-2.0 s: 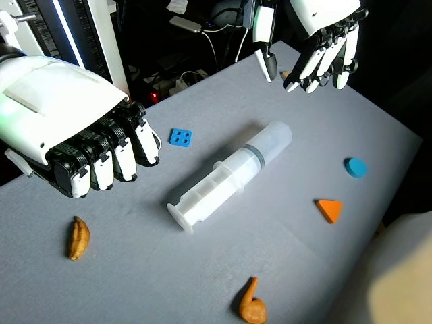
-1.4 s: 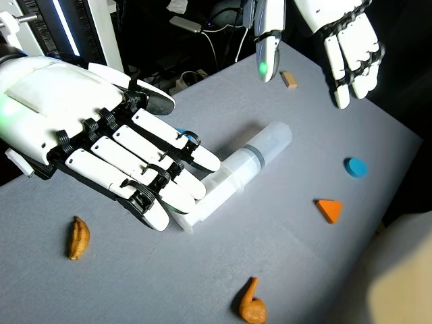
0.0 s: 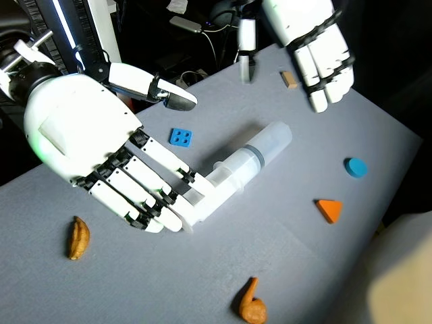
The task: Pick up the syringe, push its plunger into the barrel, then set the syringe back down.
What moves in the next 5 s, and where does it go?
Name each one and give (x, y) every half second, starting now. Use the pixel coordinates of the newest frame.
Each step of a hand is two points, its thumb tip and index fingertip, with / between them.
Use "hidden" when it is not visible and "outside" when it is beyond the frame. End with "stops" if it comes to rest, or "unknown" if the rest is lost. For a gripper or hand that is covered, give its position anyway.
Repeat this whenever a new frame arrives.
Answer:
left robot hand: (196, 103)/(216, 193) (197, 105)/(221, 190) (208, 105)/(227, 182) (214, 92)/(236, 177) (220, 86)/(246, 173) (227, 81)/(256, 170) (223, 92)/(244, 179) (219, 97)/(238, 184) (217, 100)/(235, 186) (215, 103)/(232, 188) (209, 97)/(223, 189)
right robot hand: (248, 82)/(321, 111) (218, 98)/(284, 128) (203, 112)/(264, 138) (197, 123)/(252, 149) (203, 133)/(258, 160) (213, 143)/(267, 172) (217, 157)/(271, 181) (221, 161)/(273, 186) (222, 161)/(267, 181) (222, 160)/(260, 176) (228, 157)/(262, 172)

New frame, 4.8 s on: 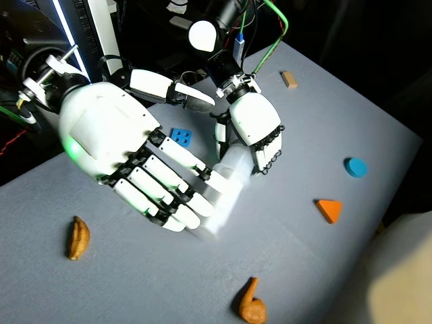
large translucent plastic syringe: (233, 173) (243, 165) (250, 159) (245, 155) (237, 153) (234, 151) (240, 152) (246, 152) (258, 149) (271, 142) (280, 134)
left robot hand: (214, 105)/(230, 189) (202, 84)/(213, 189) (188, 91)/(188, 207) (182, 117)/(176, 228) (184, 126)/(176, 226) (188, 125)/(177, 215) (198, 125)/(187, 212) (209, 124)/(197, 208) (229, 116)/(218, 199) (252, 107)/(244, 187) (270, 90)/(266, 169)
right robot hand: (222, 160)/(257, 173) (236, 152)/(271, 169) (247, 142)/(282, 165) (246, 134)/(280, 163) (242, 131)/(273, 162) (242, 130)/(270, 162) (246, 131)/(276, 162) (250, 132)/(282, 161) (255, 132)/(288, 160) (260, 131)/(293, 159) (261, 131)/(296, 159)

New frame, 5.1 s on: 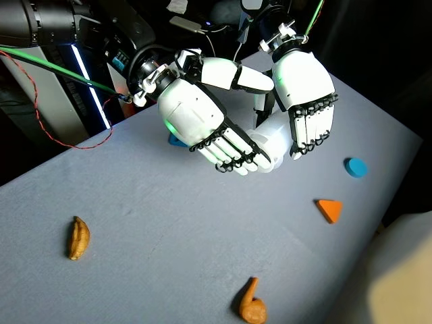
large translucent plastic syringe: (281, 133) (281, 133) (251, 138) (243, 148) (235, 159) (230, 165) (228, 166) stops
left robot hand: (273, 86)/(269, 165) (269, 80)/(268, 162) (234, 101)/(242, 194) (227, 105)/(243, 190) (219, 109)/(243, 186) (215, 112)/(244, 183) (216, 111)/(245, 182) (216, 111)/(247, 181) (213, 110)/(236, 170) (207, 109)/(217, 153) (202, 108)/(198, 135)
right robot hand: (261, 131)/(296, 159) (260, 131)/(294, 159) (237, 134)/(264, 169) (230, 144)/(259, 177) (223, 154)/(254, 185) (217, 160)/(251, 191) (213, 160)/(254, 195) (208, 159)/(256, 199) (220, 153)/(263, 185) (242, 142)/(273, 157) (265, 132)/(283, 130)

